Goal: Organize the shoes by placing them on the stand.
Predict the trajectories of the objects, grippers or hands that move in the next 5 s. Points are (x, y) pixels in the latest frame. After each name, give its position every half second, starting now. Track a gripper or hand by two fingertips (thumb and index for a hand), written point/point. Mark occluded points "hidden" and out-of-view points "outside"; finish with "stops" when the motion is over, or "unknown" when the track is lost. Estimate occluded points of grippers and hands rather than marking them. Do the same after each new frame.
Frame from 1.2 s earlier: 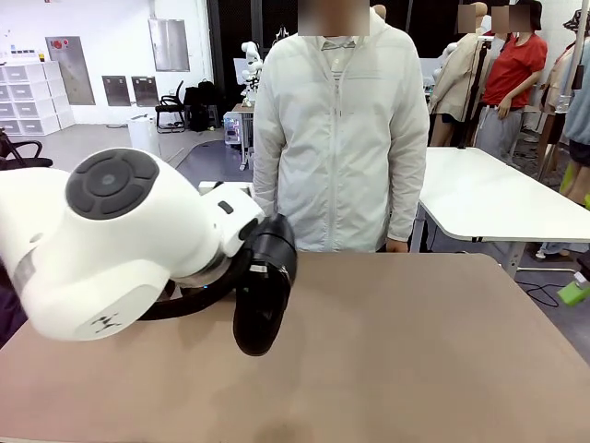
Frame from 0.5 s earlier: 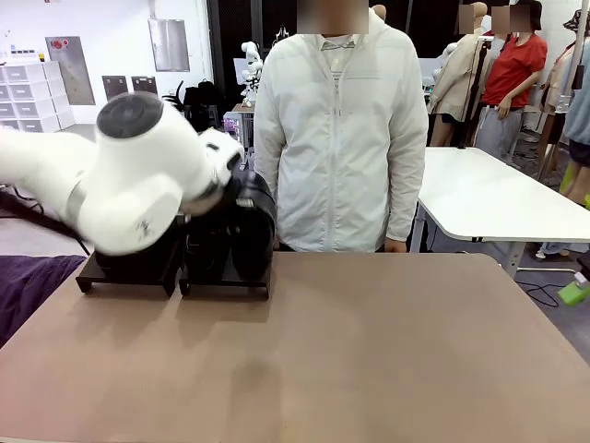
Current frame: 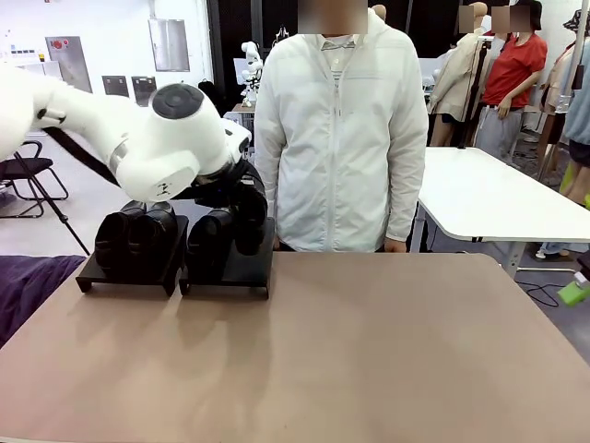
black leather shoe: (247, 206) (249, 214) (251, 222) (250, 232) (247, 240) stops
hand on the right: (386, 259)/(392, 269) (387, 259)/(393, 269) (389, 259)/(394, 269) (389, 259)/(395, 269) (390, 258)/(395, 268) (393, 255)/(398, 266) (395, 254)/(399, 265) (393, 256)/(398, 267) (387, 259)/(392, 270) (378, 262)/(383, 273) (375, 264)/(381, 274)
robot's left gripper: (236, 208)/(234, 208) (237, 214)/(236, 214) (238, 220)/(236, 220) (240, 229)/(238, 229) (245, 221)/(226, 223) (257, 210)/(220, 214) (266, 287)/(229, 290) (300, 296)/(259, 305) (231, 266)/(196, 276) (264, 281)/(227, 290) (228, 260)/(194, 272)

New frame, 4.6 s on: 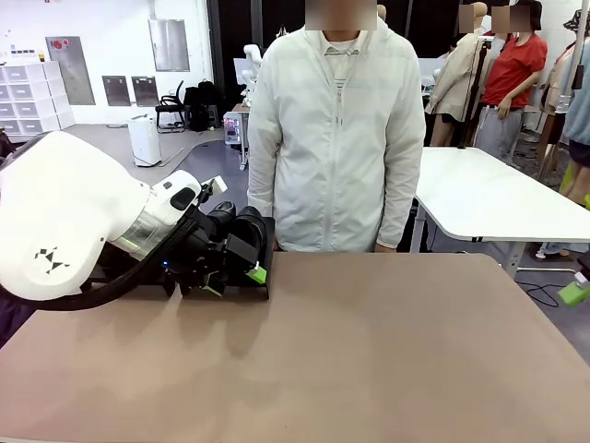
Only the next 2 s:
robot's left gripper: (262, 279)/(226, 289) (200, 248)/(168, 262) (105, 235)/(80, 262) stops

